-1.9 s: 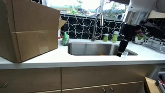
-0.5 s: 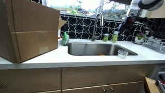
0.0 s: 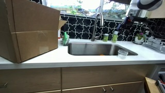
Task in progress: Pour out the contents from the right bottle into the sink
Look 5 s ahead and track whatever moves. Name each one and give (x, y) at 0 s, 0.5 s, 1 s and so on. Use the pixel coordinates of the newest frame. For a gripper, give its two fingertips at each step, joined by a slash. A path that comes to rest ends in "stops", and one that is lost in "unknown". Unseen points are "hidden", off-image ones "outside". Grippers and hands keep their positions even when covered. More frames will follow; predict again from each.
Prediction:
gripper: (127, 36)/(119, 36) (129, 36)/(121, 35) (130, 38)/(122, 37) (129, 39)/(122, 37) (128, 42)/(123, 40) (129, 41)/(124, 39) (127, 41)/(122, 39) (124, 41)/(120, 39) (122, 41)/(119, 39) (119, 41)/(117, 39) (117, 41)/(115, 38)

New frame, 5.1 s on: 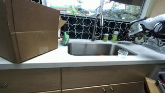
tall green bottle with white cap: (115, 37) (115, 37) (115, 37) (115, 37) (117, 36) (119, 34) (119, 32) (119, 31) (119, 29) (118, 27) (117, 23)
gripper: (117, 41)/(115, 38) (115, 40)/(114, 38) (114, 41)/(113, 39) (114, 41)/(113, 39) (117, 40)/(115, 39) (120, 39)/(117, 37) (121, 36)/(118, 35) (121, 34)/(117, 33) (121, 32)/(117, 32) (120, 30)/(116, 30) (119, 22)/(114, 23)

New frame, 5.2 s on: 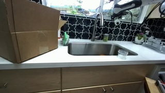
tall green bottle with white cap: (117, 21) (116, 19) (115, 18) (114, 18) (115, 18) (115, 18) (115, 19) (116, 22) (118, 24) (118, 26) (118, 28)
gripper: (118, 20)/(114, 21) (119, 18)/(114, 19) (117, 16)/(113, 17) (116, 15)/(111, 16) (116, 15)/(112, 15) (116, 15)/(112, 15) (116, 15)/(112, 16) (117, 16)/(112, 17) (118, 22)/(113, 22) (121, 28)/(117, 28) (121, 30)/(117, 30)

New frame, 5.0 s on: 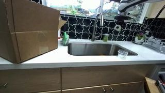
tall green bottle with white cap: (118, 28) (118, 28) (121, 30) (121, 30) (120, 31) (120, 34) (119, 35) (118, 36) (116, 36) stops
gripper: (121, 30)/(117, 30) (121, 31)/(116, 30) (124, 33)/(119, 33) (124, 35)/(120, 34) (123, 35)/(119, 34) (123, 38)/(119, 37) (120, 40)/(118, 38) (118, 40)/(116, 39) (116, 41)/(115, 39) (115, 41)/(114, 40) (114, 41)/(113, 40)

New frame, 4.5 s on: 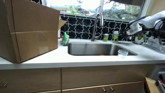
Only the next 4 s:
gripper: (115, 41)/(114, 40) (114, 41)/(113, 40) (114, 41)/(114, 40) (115, 40)/(115, 39) (119, 41)/(118, 40) (125, 38)/(122, 38) (129, 32)/(124, 31) (128, 28)/(122, 27) (126, 25)/(120, 23)

